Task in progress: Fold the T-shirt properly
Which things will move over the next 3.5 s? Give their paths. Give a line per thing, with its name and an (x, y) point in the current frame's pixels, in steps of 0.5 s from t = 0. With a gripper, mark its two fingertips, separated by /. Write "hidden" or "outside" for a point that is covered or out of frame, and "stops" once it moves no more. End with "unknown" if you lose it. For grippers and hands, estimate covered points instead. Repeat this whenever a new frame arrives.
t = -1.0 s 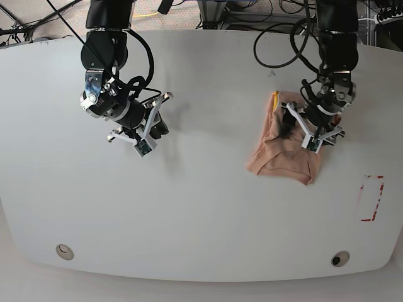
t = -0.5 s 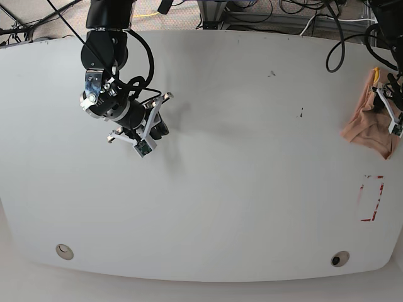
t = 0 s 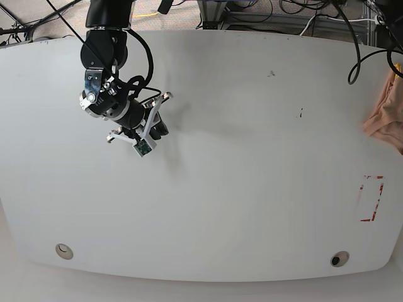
robot's left gripper: outside (376, 162)/(354, 155) (322, 107)/(299, 100) (301, 22)/(278, 13) outside (279, 1)/outside (295, 12)/(278, 12) unknown
robot's right gripper: (165, 135)/(159, 138) (159, 132)/(153, 135) (131, 100)/(127, 101) (122, 39)/(119, 40) outside outside (161, 6)/(159, 6) unknown

